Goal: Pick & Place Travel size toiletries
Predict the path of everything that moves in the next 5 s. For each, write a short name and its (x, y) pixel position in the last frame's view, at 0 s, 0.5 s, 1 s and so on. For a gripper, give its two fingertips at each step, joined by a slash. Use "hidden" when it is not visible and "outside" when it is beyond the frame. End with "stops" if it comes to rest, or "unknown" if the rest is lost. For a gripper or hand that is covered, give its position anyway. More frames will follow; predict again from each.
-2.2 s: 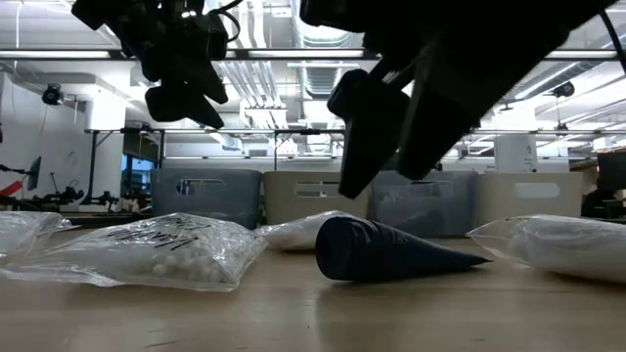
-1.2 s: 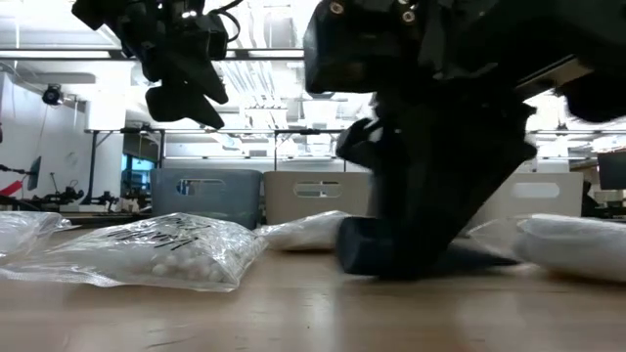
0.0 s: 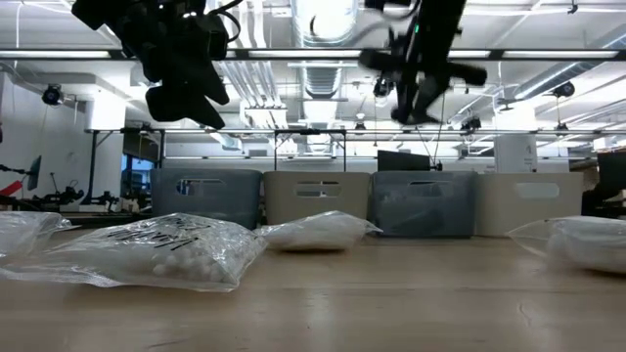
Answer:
dark blue tube: (415, 111) (426, 194) (426, 194) (426, 194) (426, 194) (426, 194) hidden hidden hidden hidden hidden
robot's left gripper: (221, 125)/(227, 102) (221, 125)/(227, 102) (223, 124)/(228, 101) (228, 119)/(234, 94) (232, 115)/(239, 89) (232, 115)/(239, 89) (233, 114)/(238, 90) (233, 114)/(238, 90) (232, 114)/(238, 89) (233, 114)/(238, 89) (229, 112)/(233, 84)
robot's right gripper: (403, 122)/(410, 122) (392, 111)/(411, 113) (380, 46)/(400, 56) (416, 96)/(445, 96) (390, 153)/(422, 164) (386, 170)/(417, 183) (375, 131)/(403, 163) (391, 90)/(416, 140) (485, 71)/(517, 131) outside outside

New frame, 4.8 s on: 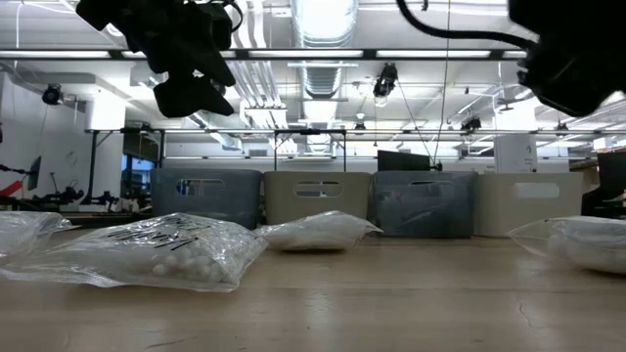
clear bag of white items: (585, 243) (585, 243) (584, 243) (581, 243) (581, 243) (543, 179) (504, 114) (455, 71) (366, 118) hidden hidden
robot's left gripper: (230, 111)/(233, 84) (230, 112)/(234, 84) (229, 113)/(236, 84) (232, 113)/(239, 86) (232, 114)/(240, 86) (231, 114)/(241, 86) (232, 114)/(241, 87) (238, 111)/(246, 86) (227, 112)/(232, 86) (161, 130)/(156, 100) (36, 117)/outside
robot's right gripper: outside outside outside outside outside outside (562, 150)/(562, 150) (456, 42)/(456, 42) (358, 99)/(358, 99) (321, 162)/(324, 163) (301, 115)/(320, 123)

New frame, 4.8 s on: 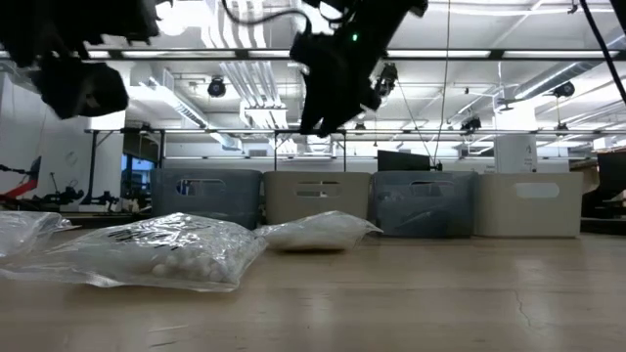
clear bag of white items: (18, 235) (18, 235) (18, 235) (15, 231) (8, 215) (33, 190) (242, 83) (312, 131) (313, 177) hidden hidden
robot's left gripper: (69, 115)/(36, 66) outside (25, 211)/(23, 176) (46, 239)/(31, 206) outside (48, 181)/(48, 180) (248, 61)/(248, 61) (312, 106)/(312, 106) (314, 155)/(325, 149) (305, 111)/(318, 98) (265, 112)/(265, 83)
robot's right gripper: (305, 135)/(320, 140) (317, 94)/(342, 105) (321, 77)/(349, 95) (319, 75)/(351, 96) (322, 76)/(349, 95) (317, 1)/(338, 23) outside outside outside outside outside

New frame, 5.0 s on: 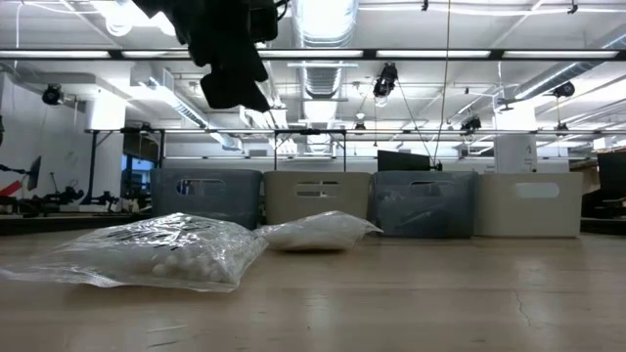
clear bag of white items: (316, 232) (316, 232) (316, 232) (311, 230) (302, 220) (317, 82) (311, 168) (313, 179) (316, 190) (317, 197) (317, 197)
robot's left gripper: (264, 110)/(264, 81) (295, 151)/(301, 139) (298, 204)/(304, 195) (283, 234)/(284, 234) (284, 228)/(284, 228) (305, 85)/(305, 85) (297, 153)/(301, 151) (283, 107)/(289, 78) (111, 144)/(113, 89) (105, 235)/(154, 184) (151, 265)/(203, 214)
robot's right gripper: outside outside outside outside outside outside outside outside outside outside/(416, 1) outside/(416, 2)

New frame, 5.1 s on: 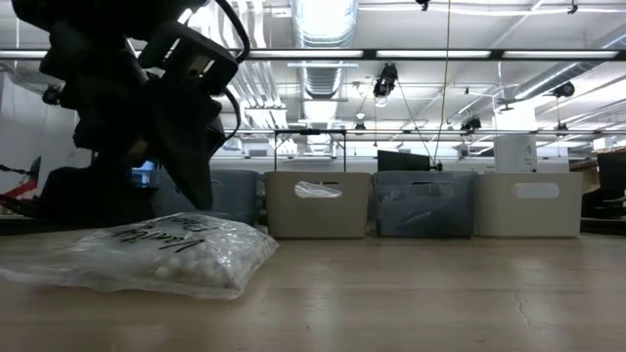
clear vanity pack bag with black writing: (159, 256) (210, 225) (261, 194) (312, 162) (315, 192) stops
robot's left gripper: (154, 266)/(203, 217) (175, 228)/(179, 223) (274, 70)/(274, 70) (306, 135)/(307, 135) (298, 171)/(304, 169) (295, 151)/(310, 146) (287, 89)/(300, 77) (299, 79)/(305, 53) (237, 27)/outside (171, 24)/outside outside
robot's right gripper: outside/(417, 2) outside/(416, 1) outside outside outside outside outside/(406, 7) outside/(416, 3) outside/(471, 8) outside/(489, 25) outside

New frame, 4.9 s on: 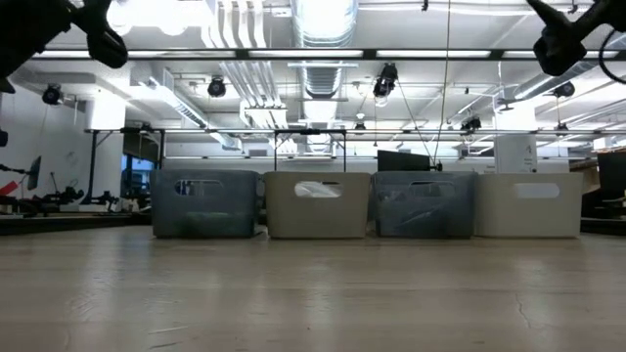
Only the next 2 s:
robot's left gripper: outside (146, 11)/outside (149, 17)/outside (154, 100)/(141, 77) (156, 105)/(144, 82)
robot's right gripper: outside outside/(525, 20) outside/(527, 29) outside/(529, 29) outside/(529, 34)

